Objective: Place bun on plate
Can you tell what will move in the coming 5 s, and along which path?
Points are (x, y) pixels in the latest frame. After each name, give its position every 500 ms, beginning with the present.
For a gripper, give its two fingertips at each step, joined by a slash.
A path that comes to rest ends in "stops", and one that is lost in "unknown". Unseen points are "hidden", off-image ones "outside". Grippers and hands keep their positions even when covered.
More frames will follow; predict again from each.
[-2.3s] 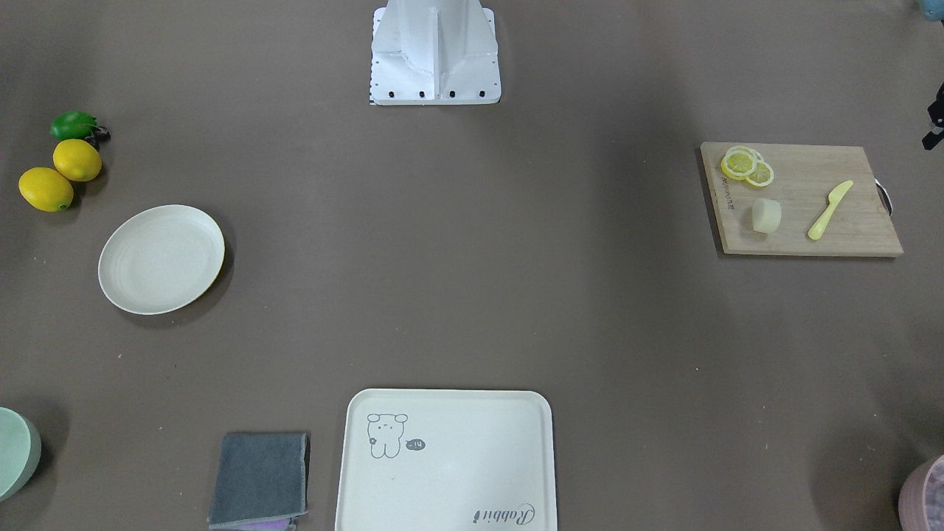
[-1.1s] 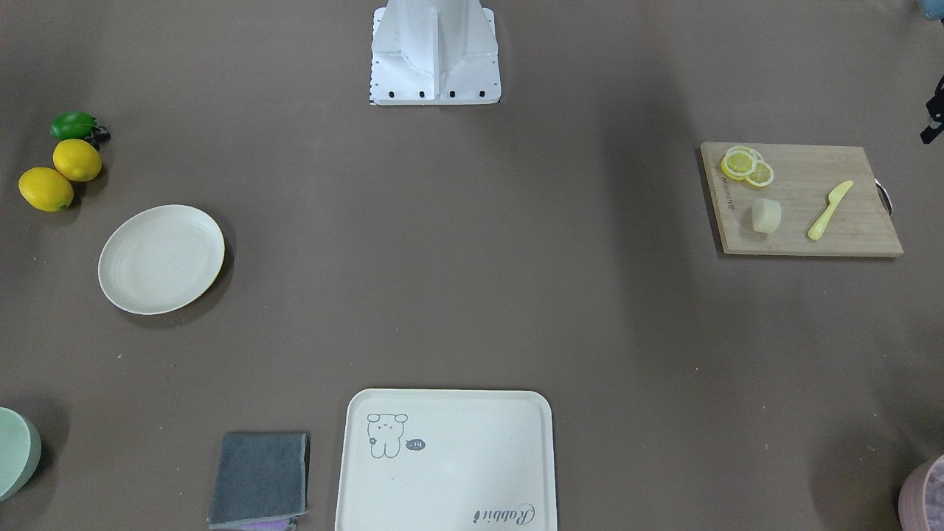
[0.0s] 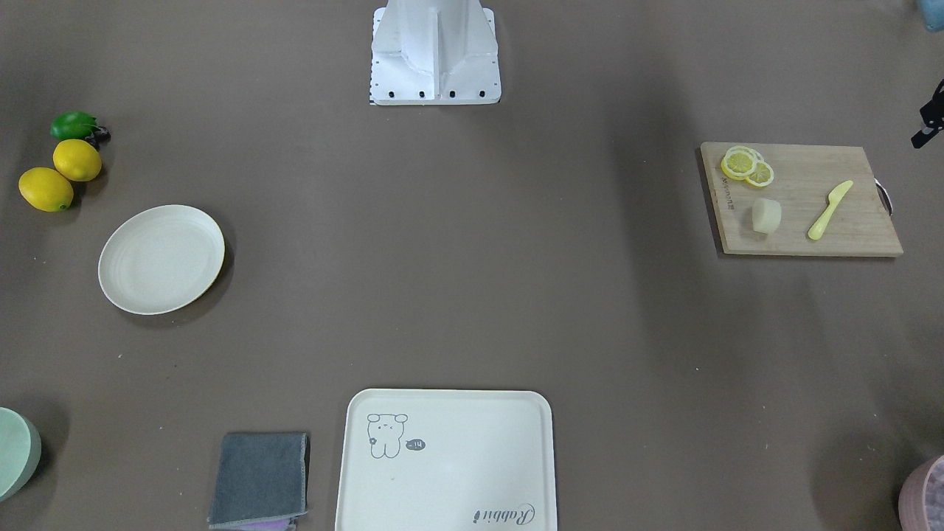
round white plate: (161, 260) (161, 260) (161, 260) (161, 260) (161, 260) (161, 260) (161, 260) (165, 260) (188, 261) (211, 262) (330, 242)
robot's left gripper: outside/(915, 144) outside/(913, 145) outside/(909, 148) outside/(909, 149) outside/(910, 152) outside/(911, 153) outside/(914, 156) outside/(917, 155) outside/(918, 153) outside/(919, 154) (940, 190)/(883, 181)
robot's right gripper: outside outside outside outside (68, 230)/(15, 240) (92, 260)/(49, 266) (116, 271)/(73, 276) (123, 272)/(88, 276) (117, 271)/(111, 272) (153, 261)/(150, 262) (289, 237)/(286, 237)

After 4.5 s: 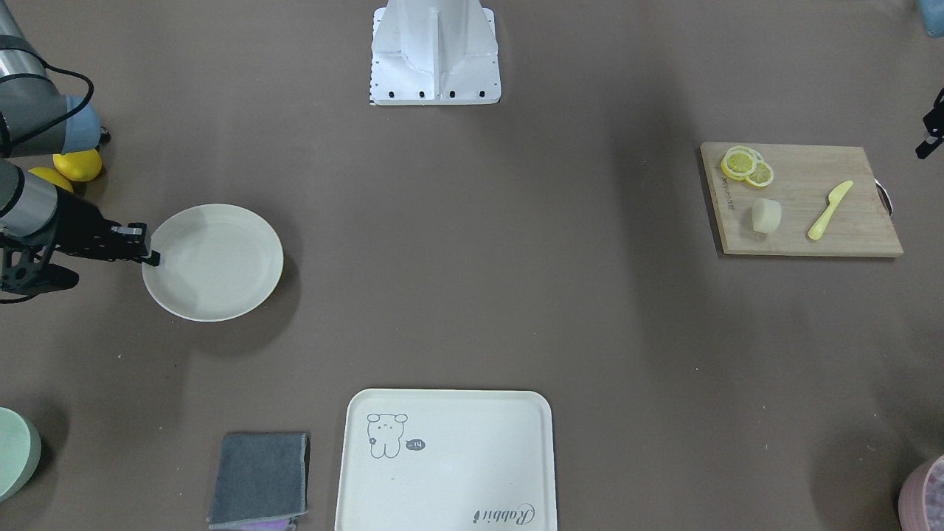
round white plate: (212, 263) (337, 241) (409, 229) (429, 229) (432, 233) (431, 237) stops
pale steamed bun: (765, 215) (765, 215) (765, 215) (765, 215) (765, 215) (759, 212) (752, 209) (676, 215) (579, 223) (482, 232) (444, 233)
robot's left gripper: outside/(919, 155) (934, 191)/(878, 183) (842, 206)/(792, 201) (798, 222)/(755, 216) (783, 221)/(748, 215) (769, 220)/(753, 217) (754, 214)/(749, 213) (689, 217)/(684, 216) (534, 221)/(528, 220) (461, 231)/(453, 231) (444, 231)/(433, 230)
robot's right gripper: (161, 260)/(158, 261) (297, 235)/(294, 236) (367, 220)/(364, 220) (382, 225)/(379, 225) (382, 227)/(380, 228) (386, 227)/(373, 228) (398, 224)/(354, 226) (350, 241)/(303, 240) (215, 268)/(165, 272) (92, 263)/(38, 271) (74, 260)/(18, 269)

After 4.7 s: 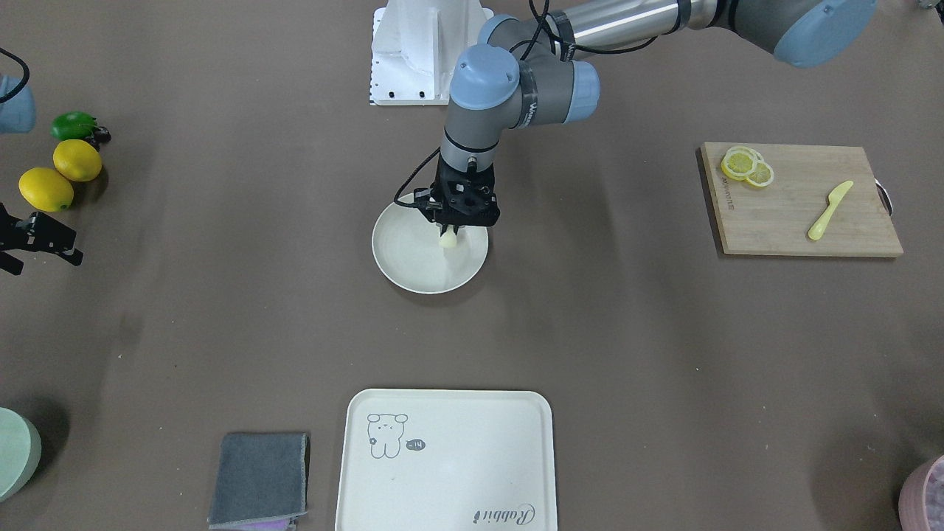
robot's left gripper: (453, 233)/(444, 232) (444, 230)/(431, 230) (458, 226)/(413, 223) (477, 225)/(426, 221) (608, 222)/(551, 213) (845, 224)/(778, 210) outside outside stops
robot's right gripper: (79, 261)/(24, 270) (75, 260)/(19, 269) (77, 261)/(21, 270) (61, 261)/(5, 270) outside outside outside outside outside outside outside

